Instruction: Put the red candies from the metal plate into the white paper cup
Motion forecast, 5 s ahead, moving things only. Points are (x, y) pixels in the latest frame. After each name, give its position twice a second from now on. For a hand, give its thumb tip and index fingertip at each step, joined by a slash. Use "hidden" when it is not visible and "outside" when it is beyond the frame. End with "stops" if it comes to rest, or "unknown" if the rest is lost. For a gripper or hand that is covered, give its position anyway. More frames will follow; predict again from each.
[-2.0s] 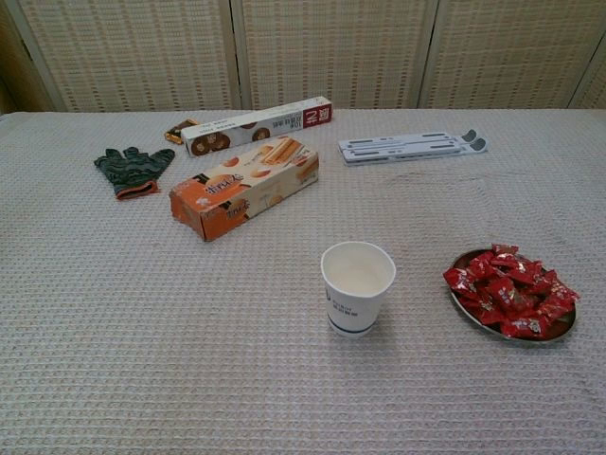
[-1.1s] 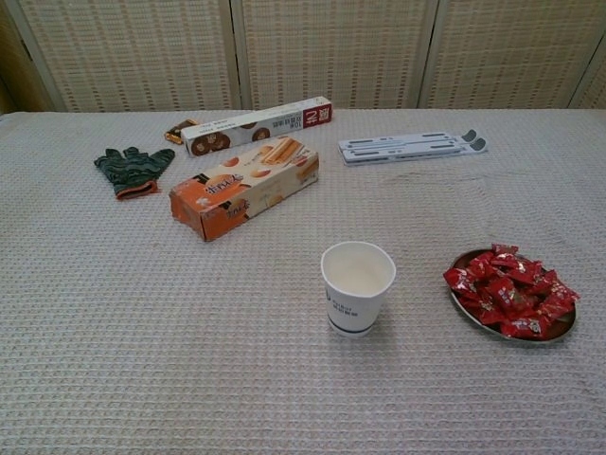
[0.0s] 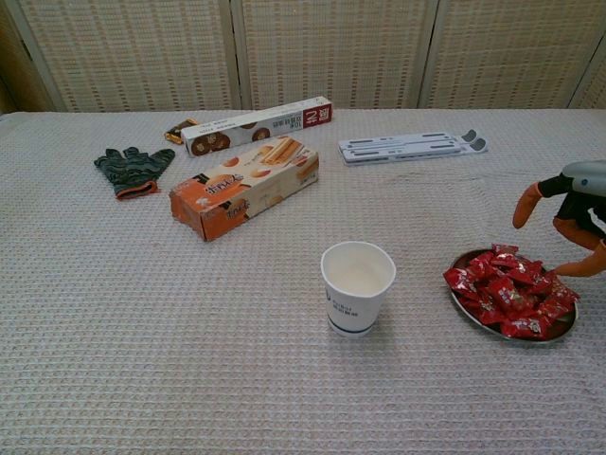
red wrapped candy: (544, 282) (544, 282) (538, 284) (554, 275) (516, 224) (431, 192) (362, 220) (360, 232) (374, 228) (387, 236) hidden
red wrapped candy: (524, 272) (524, 272) (526, 280) (532, 286) stops
red wrapped candy: (553, 308) (553, 308) (540, 311) stops
red wrapped candy: (532, 299) (532, 299) (540, 295) (546, 298) stops
white paper cup: (357, 287) (357, 287) (357, 287) (357, 287) (357, 287) (357, 287) (357, 287) (357, 287) (357, 287) (357, 287) (343, 284)
robot hand with orange fingertips: (555, 271)/(518, 226) (560, 297)/(523, 258) (541, 304)/(520, 272) (545, 287)/(545, 269) (502, 237)/(509, 220) (417, 208)/(423, 189) (351, 236)/(357, 216) (349, 248)/(355, 229) (363, 245)/(367, 226) (375, 253)/(380, 233) (407, 264)/(374, 228)

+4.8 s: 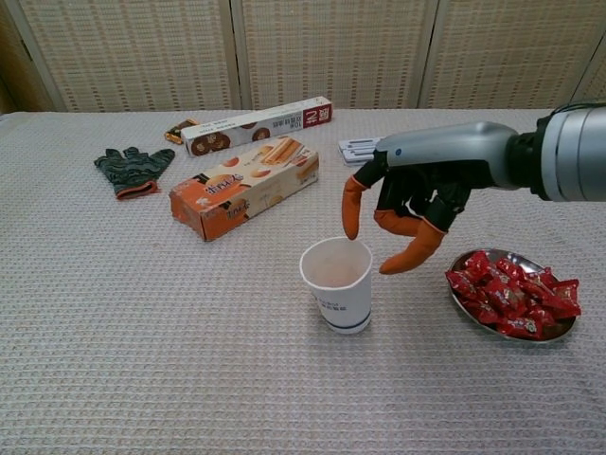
red wrapped candy: (507, 295) (507, 295) (507, 295) (507, 294) (513, 293) (522, 289) (510, 257) (443, 228) (387, 237) (367, 268) (362, 291)
red wrapped candy: (476, 265) (476, 265) (476, 267) (478, 272) (483, 276) (486, 275) stops
red wrapped candy: (534, 288) (534, 288) (534, 288) (533, 289) (531, 290) (526, 293) (521, 296) stops
white paper cup: (339, 283) (350, 285) (355, 286) stops
robot hand with orange fingertips: (382, 270)/(351, 237) (445, 255)/(407, 214) (498, 275)/(456, 234) (521, 308)/(480, 268) (519, 314)/(489, 279) (515, 306)/(507, 283) (499, 271)/(499, 252) (431, 244)/(432, 226) (375, 254)/(375, 237) (367, 268)/(356, 244) (396, 270)/(369, 236)

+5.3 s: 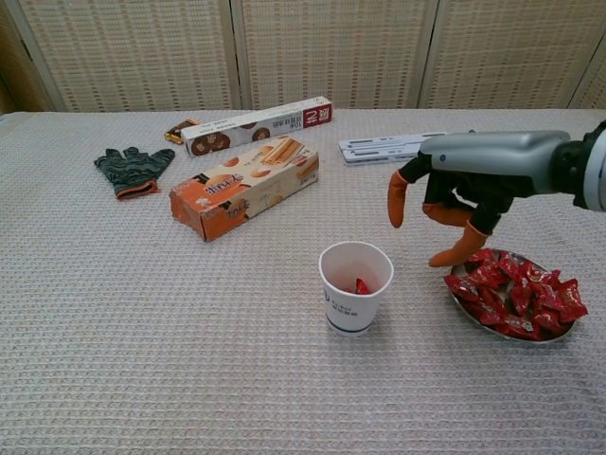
red wrapped candy: (488, 275) (488, 274) (493, 273) (508, 295) (513, 293) (484, 244) (412, 224) (370, 241) (356, 264) (352, 280) (350, 283)
robot hand with orange fingertips: (431, 263)/(397, 226) (503, 305)/(457, 262) (523, 320)/(472, 271) (523, 323)/(490, 289) (515, 308)/(502, 287) (483, 263)/(472, 241) (408, 242)/(402, 223) (368, 259)/(360, 240) (363, 274)/(344, 247) (393, 275)/(359, 238) (475, 295)/(429, 250)

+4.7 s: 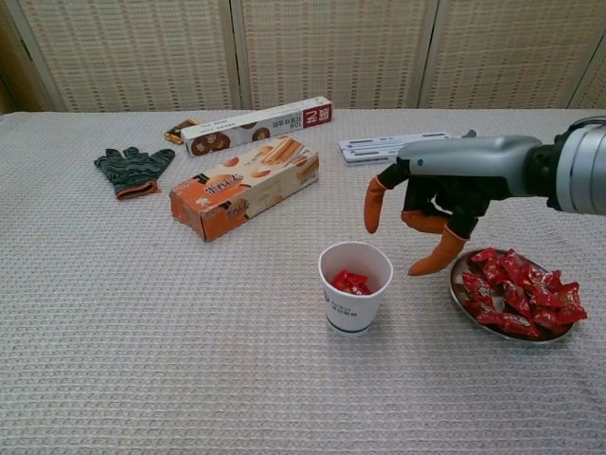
red wrapped candy: (516, 298) (516, 298) (516, 299) (516, 300) (527, 311) (531, 303) (512, 264) (429, 218) (367, 228) (346, 235) (337, 237)
red wrapped candy: (546, 318) (546, 318) (546, 316) (544, 314) (546, 316) (544, 305) (520, 282) (435, 236) (372, 247) (351, 253) (343, 256)
red wrapped candy: (570, 303) (570, 303) (570, 303) (569, 305) (575, 310) (589, 316) stops
red wrapped candy: (544, 295) (544, 295) (544, 295) (543, 297) (549, 301) (553, 305) (554, 311) stops
robot hand with orange fingertips: (411, 272)/(371, 231) (518, 310)/(467, 263) (544, 329)/(490, 282) (537, 330)/(491, 286) (538, 335)/(516, 303) (526, 318)/(540, 294) (503, 279)/(520, 255) (416, 237)/(441, 208) (354, 247)/(379, 220) (334, 254)/(358, 226) (324, 256)/(351, 228)

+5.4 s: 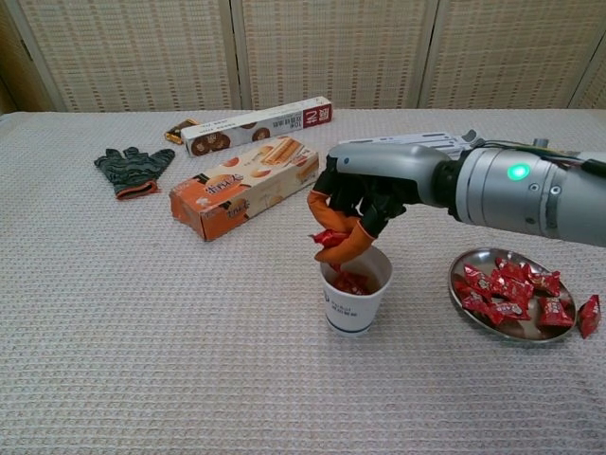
red wrapped candy: (330, 238) (299, 269) (163, 366) (167, 360) stops
red wrapped candy: (337, 258) (343, 267) stops
robot hand with orange fingertips: (316, 257)/(345, 229) (324, 263)/(335, 234) (338, 256)/(320, 223) (402, 245)/(385, 212) (502, 245)/(487, 215) (538, 245)/(523, 216) (544, 260)/(518, 227) (558, 284)/(520, 244) (577, 298)/(540, 259) (579, 306)/(540, 267) (560, 309)/(525, 272)

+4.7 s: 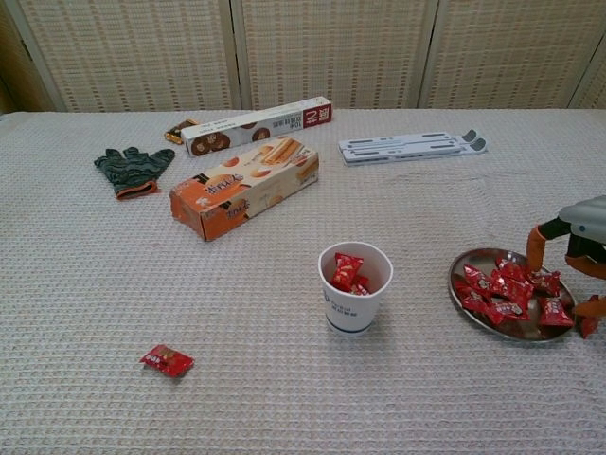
red wrapped candy: (555, 312) (540, 305) (538, 296) (537, 284) (485, 246) (375, 221) (347, 230) (353, 250) (367, 275) (371, 282) (371, 282)
robot hand with orange fingertips: (575, 310)/(534, 270) (550, 308)/(520, 274) (541, 305)/(536, 280) (532, 296)/(547, 277) (476, 261)/(496, 242) (368, 238)/(386, 217) (342, 247)/(358, 225) (339, 256)/(338, 231) (367, 247)/(351, 218) (522, 282)/(502, 251) (591, 317)/(564, 280)

